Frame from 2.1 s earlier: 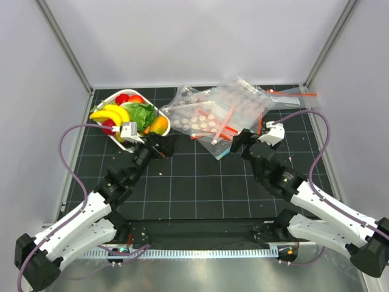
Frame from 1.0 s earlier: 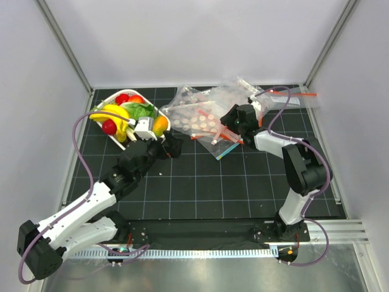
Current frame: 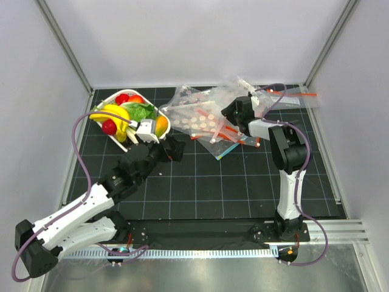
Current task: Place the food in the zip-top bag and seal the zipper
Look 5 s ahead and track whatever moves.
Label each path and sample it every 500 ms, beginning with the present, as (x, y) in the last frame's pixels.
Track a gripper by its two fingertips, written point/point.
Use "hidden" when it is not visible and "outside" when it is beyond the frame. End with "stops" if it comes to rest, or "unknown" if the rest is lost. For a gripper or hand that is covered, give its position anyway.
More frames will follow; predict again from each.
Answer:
clear zip-top bag with pink dots: (201, 112) (198, 114) (199, 129) (203, 152) (203, 156) (198, 158) (192, 154) (190, 152) (191, 152) (228, 135) (235, 144)
robot's left gripper: (164, 140)/(185, 141) (165, 139)/(186, 141) (176, 141)/(197, 145) (190, 143)/(209, 153) (201, 149)/(216, 158) (209, 154)/(220, 161) (209, 152)/(209, 152) (203, 148)/(203, 149) (203, 147)/(203, 147) (219, 141)/(219, 141) (213, 145)/(213, 145)
robot's right gripper: (222, 111)/(228, 116) (224, 114)/(224, 114) (223, 119)/(223, 119) (224, 139)/(224, 139) (221, 142)/(221, 142) (217, 144)/(217, 144) (211, 143)/(221, 146) (210, 144)/(219, 147) (213, 145)/(215, 146) (248, 121)/(248, 121) (227, 131)/(227, 131)

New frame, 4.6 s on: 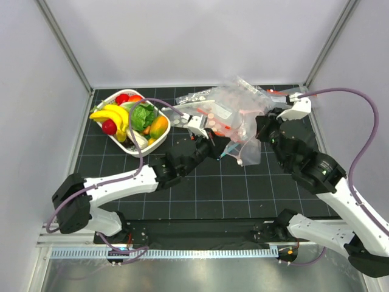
clear zip-top bag with pink dots: (246, 137) (230, 146) (217, 154) (215, 154) (211, 153) (210, 153) (210, 151) (217, 148) (223, 144) stops
robot's left gripper: (229, 138)/(229, 138) (202, 150)/(204, 150) (181, 148)/(194, 147) (192, 148)/(192, 148) (185, 145)/(185, 145) (188, 146)/(188, 146) (188, 146)/(188, 146) (194, 150)/(194, 150) (189, 149)/(204, 150) (175, 141)/(195, 142) (150, 133)/(172, 133)
robot's right gripper: (257, 117)/(257, 117) (220, 140)/(221, 140) (209, 141)/(210, 141) (208, 145)/(211, 144) (205, 150)/(212, 148) (199, 151)/(208, 149) (208, 149)/(209, 149) (225, 139)/(225, 139) (221, 139)/(222, 139) (220, 140)/(221, 140) (223, 140)/(224, 139)

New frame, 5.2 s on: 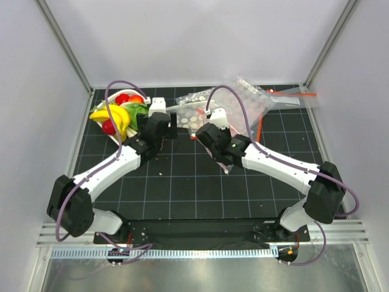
clear zip-top bag with pink dots: (223, 144) (223, 144) (223, 144) (223, 144) (223, 144) (223, 144) (224, 148) (225, 153) (225, 157) (227, 150) (228, 145)
orange-green mango: hidden (158, 125) hidden (156, 117) hidden (156, 110) (171, 118) (187, 126) (202, 134) (211, 137) (231, 153)
robot's left gripper: (148, 127)/(170, 127) (147, 132)/(165, 130) (161, 129)/(167, 129) (149, 125)/(167, 122) (147, 127)/(166, 124) (153, 119)/(163, 117) (165, 124)/(175, 123) (191, 138)/(199, 142) (197, 141)/(205, 145) (208, 145)/(216, 149) (209, 147)/(224, 156)
robot's right gripper: (223, 140)/(224, 139) (223, 139)/(224, 139) (223, 139)/(224, 139) (222, 140)/(223, 139) (221, 140)/(222, 139) (221, 140)/(222, 140) (216, 141)/(217, 141) (205, 147)/(206, 147) (208, 148)/(209, 147) (216, 142)/(216, 142) (225, 137)/(226, 137)

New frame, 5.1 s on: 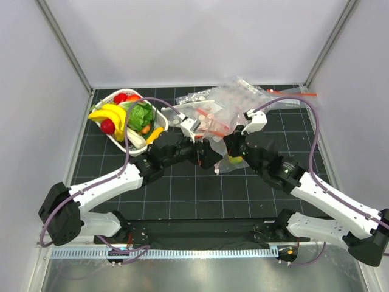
clear zip-top bag with pink dots: (229, 144) (230, 144) (227, 129) (229, 122) (242, 140) (246, 145) stops
orange-green mango: (236, 156) (240, 156) (236, 146) (225, 142) (254, 158) hidden hidden hidden hidden hidden hidden
red apple: (108, 127) (108, 127) (108, 127) (108, 127) (108, 127) (108, 127) (108, 127) (108, 127) (108, 127) (107, 127) (97, 138)
robot's left gripper: (208, 147)/(222, 156) (196, 144)/(214, 151) (213, 139)/(213, 139) (204, 123)/(204, 123) (218, 153)/(221, 153) (184, 145)/(202, 148) (141, 137)/(162, 131) (121, 126)/(140, 114) (106, 116)/(126, 106) (100, 123)/(117, 110) (108, 114)/(116, 105)
robot's right gripper: (226, 137)/(226, 137) (226, 137)/(227, 137) (232, 129)/(233, 129) (256, 122)/(257, 122) (251, 123)/(252, 123) (234, 137)/(235, 137) stops

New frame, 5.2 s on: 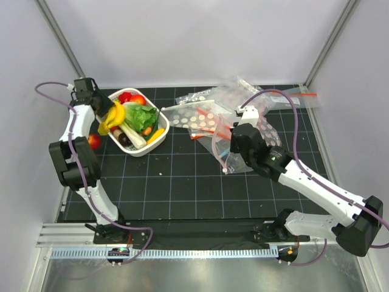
clear zip-top bag with pink dots: (245, 144) (244, 145) (242, 145) (245, 145) (246, 145) (246, 145) (244, 145) (239, 147) (231, 148) (220, 146) (213, 150)
yellow banana bunch: (112, 116) (135, 117) (171, 117) (207, 148) (213, 154) (215, 157) (213, 157) (206, 153) (201, 154) (196, 152) (203, 155)
red apple: (93, 142) (79, 151) (69, 156) stops
robot's left gripper: (110, 110)/(115, 105) (119, 102)/(122, 97) (170, 108)/(174, 105) (212, 142)/(217, 143) (215, 149)/(220, 152) (218, 153)/(222, 156) (221, 155)/(224, 157) (209, 147)/(214, 148) (205, 151)/(210, 149) (199, 143)/(204, 140) (193, 125)/(204, 114)
robot's right gripper: (233, 137)/(234, 137) (233, 137)/(234, 137) (230, 138)/(231, 138) (233, 137)/(234, 137) (233, 137)/(234, 137) (236, 136)/(237, 136) (234, 138)/(235, 138) (224, 142)/(225, 141) (213, 151)/(213, 151) (205, 151)/(205, 150) (204, 148)/(205, 147)

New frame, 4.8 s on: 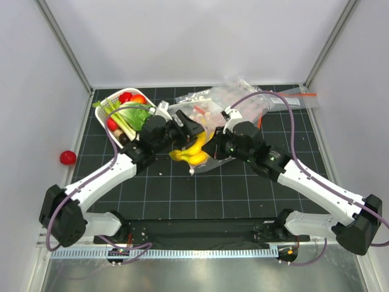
clear zip-top bag with pink dots: (214, 145) (215, 154) (226, 144) (231, 148) (234, 149) (232, 149) (232, 150) (233, 150) stops
orange-green mango: hidden (230, 167) (236, 163) (244, 164) (248, 167) (249, 167) (248, 167) (248, 167) (248, 168) stops
yellow banana bunch: (195, 150) (216, 160) (225, 150) (231, 154) (234, 156) stops
robot's left gripper: (196, 136)/(206, 128) (187, 121)/(201, 112) (152, 143)/(173, 137) (99, 141)/(117, 126) (73, 155)/(89, 141) (70, 161)/(84, 146) (61, 164)/(72, 147) (66, 163)/(76, 147) (67, 165)/(75, 152) (72, 159)/(73, 157) (72, 168)/(73, 167)
robot's right gripper: (203, 148)/(203, 148) (210, 138)/(211, 138) (228, 130)/(229, 130) (235, 133)/(236, 133) (233, 132)/(234, 132) (229, 134)/(230, 134) (227, 135)/(228, 135) (230, 135)/(231, 135) (231, 135)/(232, 135) stops

